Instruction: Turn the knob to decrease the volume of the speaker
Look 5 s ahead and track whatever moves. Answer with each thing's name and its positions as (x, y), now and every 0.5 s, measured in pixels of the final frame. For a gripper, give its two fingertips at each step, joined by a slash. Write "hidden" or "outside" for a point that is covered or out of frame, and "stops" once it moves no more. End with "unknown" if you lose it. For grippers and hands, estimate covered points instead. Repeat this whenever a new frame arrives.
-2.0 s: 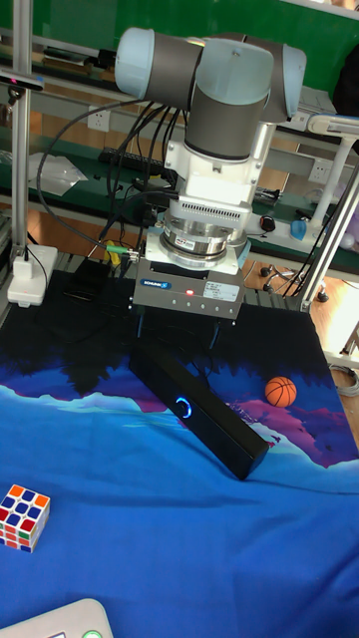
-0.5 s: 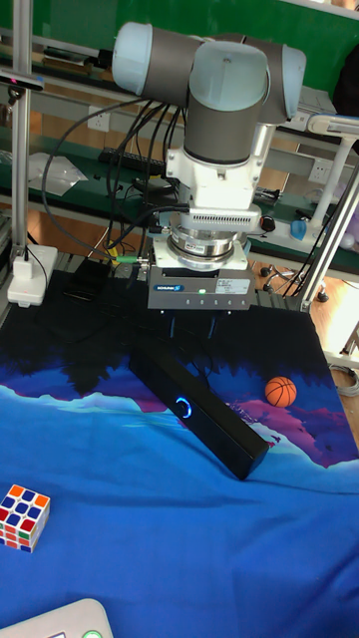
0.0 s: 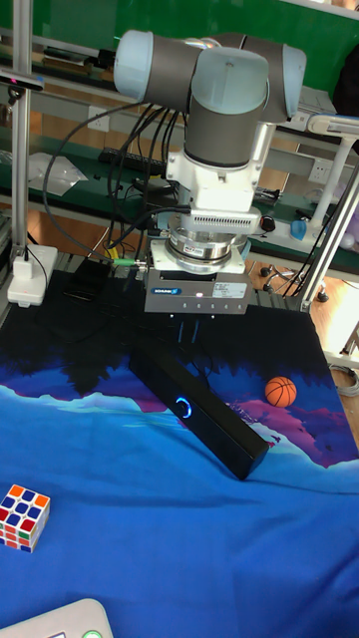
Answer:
robot gripper: (179, 341)/(193, 342) (180, 343)/(185, 343) (180, 345)/(185, 345) (180, 347)/(185, 347) (179, 349)/(184, 349) (174, 340)/(179, 341) (170, 335)/(175, 336) (164, 400)/(169, 400) (180, 422)/(185, 422) (187, 421)/(192, 421) (184, 419)/(189, 418)

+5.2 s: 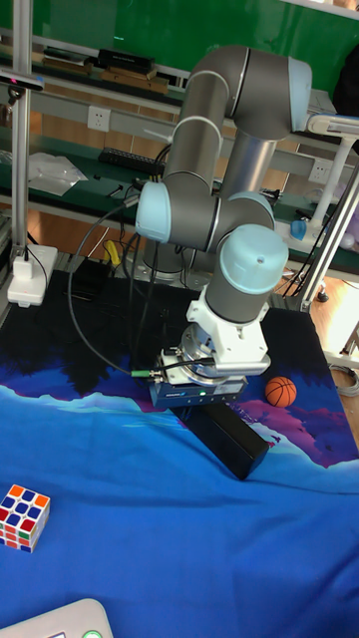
robot gripper: (182, 418)/(187, 418) (180, 416)/(185, 415) (179, 414)/(185, 414) (179, 414)/(185, 413) (179, 413)/(184, 412) (178, 411)/(183, 411) (176, 409)/(181, 409) (175, 407)/(180, 406) (173, 405)/(178, 404) (172, 403)/(177, 402) (171, 401)/(176, 400)

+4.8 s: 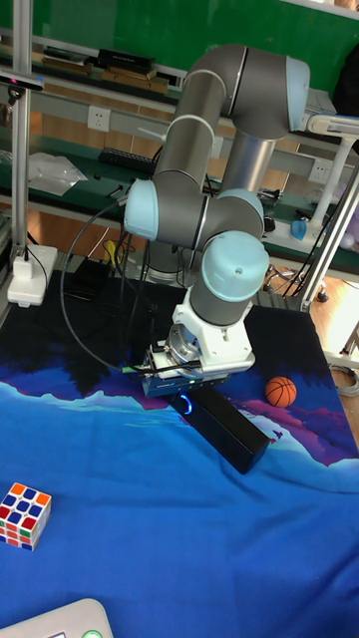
robot gripper: (171, 402)/(176, 401) (171, 399)/(176, 398) (174, 402)/(179, 401) (183, 412)/(188, 410) (185, 414)/(190, 413) (184, 413)/(190, 412) (184, 412)/(189, 411) stops

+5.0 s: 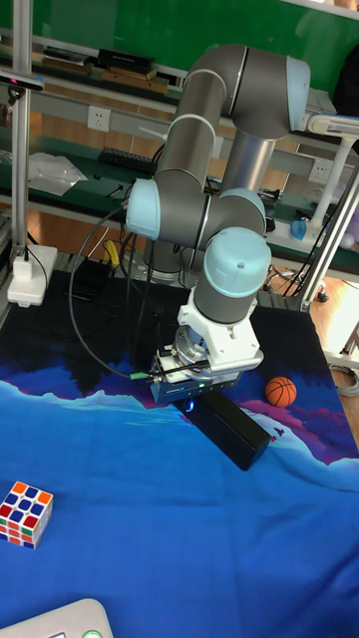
robot gripper: (183, 409)/(188, 408) (183, 409)/(188, 407) (181, 408)/(186, 407) (180, 406)/(185, 405) (178, 404)/(183, 403) (176, 402)/(181, 401) (174, 401)/(179, 400) (172, 399)/(177, 398) (171, 398)/(176, 397) (163, 405)/(169, 405) (147, 425)/(153, 425)

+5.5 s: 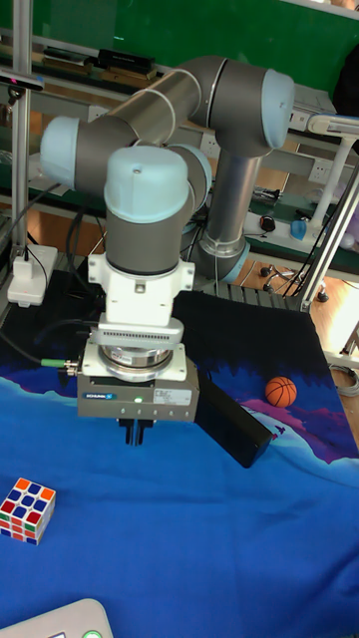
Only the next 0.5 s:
robot gripper: (131, 445)/(137, 446) (132, 453)/(137, 454)

